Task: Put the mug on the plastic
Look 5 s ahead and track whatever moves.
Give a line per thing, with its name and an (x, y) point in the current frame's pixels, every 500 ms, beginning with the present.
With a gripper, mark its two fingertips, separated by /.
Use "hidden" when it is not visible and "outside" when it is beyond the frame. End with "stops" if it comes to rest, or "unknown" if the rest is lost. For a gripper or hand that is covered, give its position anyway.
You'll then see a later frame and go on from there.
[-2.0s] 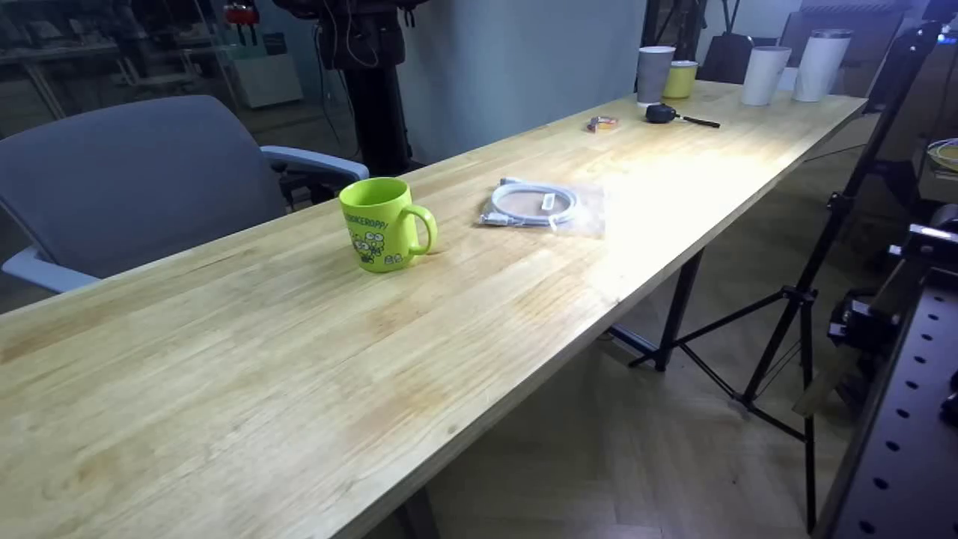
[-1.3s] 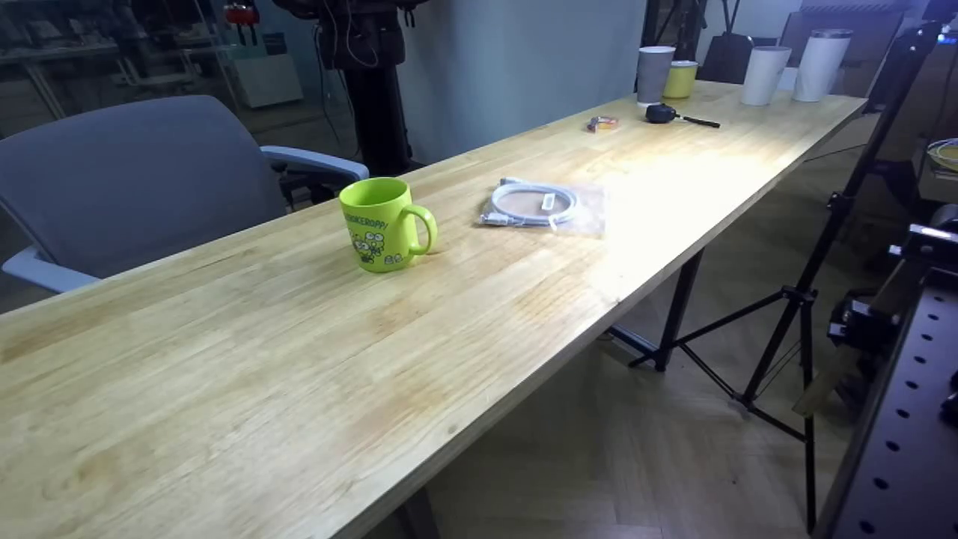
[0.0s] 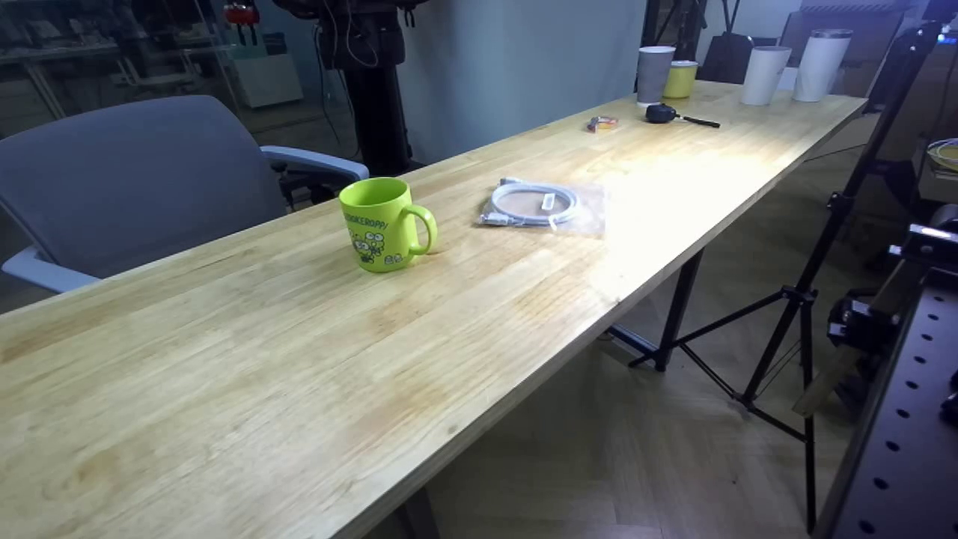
gripper: outside (377, 17)/(292, 27) (362, 36)/(279, 49) (362, 36)/(280, 50) (368, 63)/(291, 79) (386, 106)/(315, 127) (367, 123)/(297, 146) (356, 151)/(287, 177) (363, 173)/(297, 200) (366, 186)/(303, 214) (369, 193)/(306, 221)

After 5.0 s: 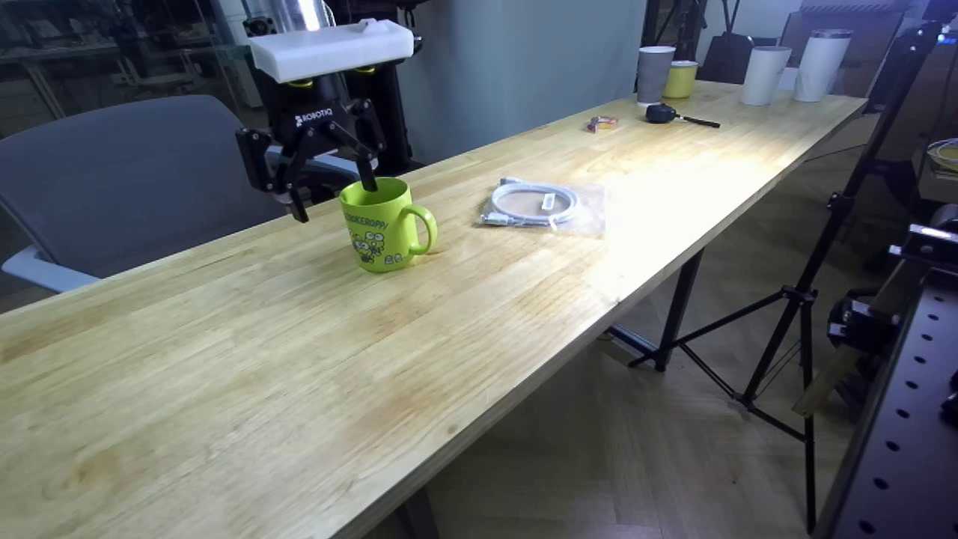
green cartoon mug: (385, 225) (387, 220) (389, 215) (390, 210) (380, 193) (392, 180) (430, 171) (467, 163) (495, 162) (512, 165) (519, 173)
gripper: (369, 193)/(306, 221) (378, 209)/(324, 236) (376, 225)/(354, 236) (365, 214)/(359, 217) (353, 192)/(347, 195) (353, 189)/(347, 192) (394, 178)/(389, 180) (445, 167)/(440, 170) (478, 162)/(473, 165) (490, 166)/(485, 169) (491, 174)/(485, 176)

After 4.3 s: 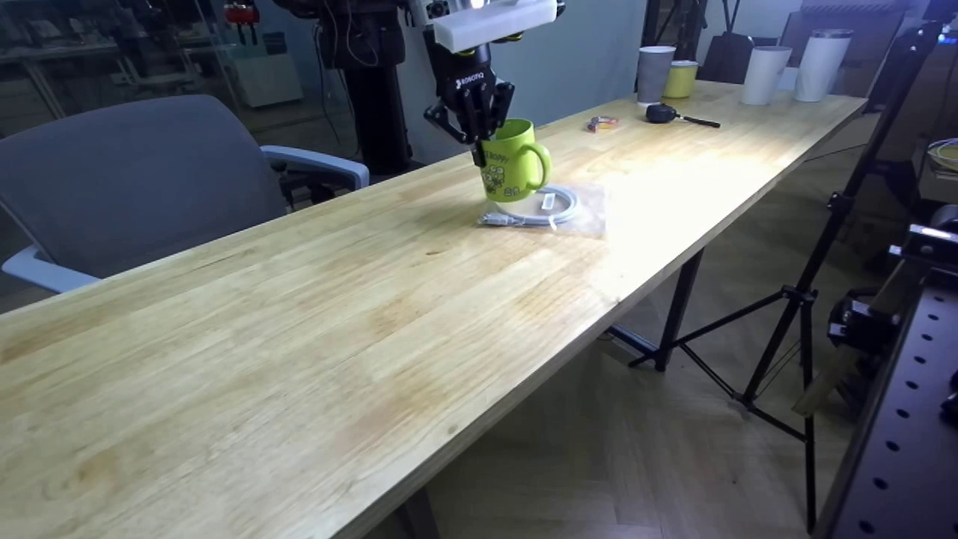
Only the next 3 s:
green cartoon mug: (510, 162) (515, 169) (524, 177) (542, 173) (554, 171) stops
gripper: (487, 164)/(482, 166) (491, 171)/(486, 173) (498, 177)/(493, 179) (520, 171)/(514, 173) (532, 167)/(526, 169) (536, 175)/(531, 177) (548, 168)/(519, 179)

